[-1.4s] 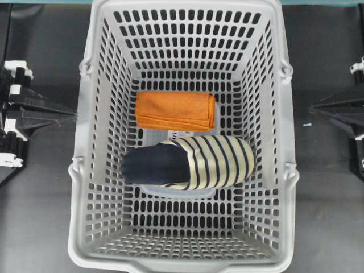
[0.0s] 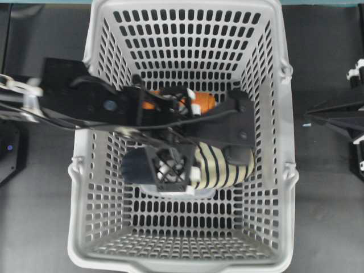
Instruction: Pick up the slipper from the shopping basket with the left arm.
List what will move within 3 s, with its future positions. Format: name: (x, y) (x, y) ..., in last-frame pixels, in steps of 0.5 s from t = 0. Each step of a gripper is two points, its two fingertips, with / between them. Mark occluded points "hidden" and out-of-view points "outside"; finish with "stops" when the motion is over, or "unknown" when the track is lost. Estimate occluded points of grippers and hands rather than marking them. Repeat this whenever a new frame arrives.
left gripper: (175, 105)/(173, 183) (191, 121)/(190, 193) (194, 132)/(191, 192) (196, 132)/(193, 188) stops
right gripper: (305, 113)/(305, 115) (305, 114)/(305, 117) (304, 114)/(304, 117) (307, 113)/(307, 116) (309, 112)/(309, 115) (312, 111)/(312, 114) (314, 111)/(314, 114)

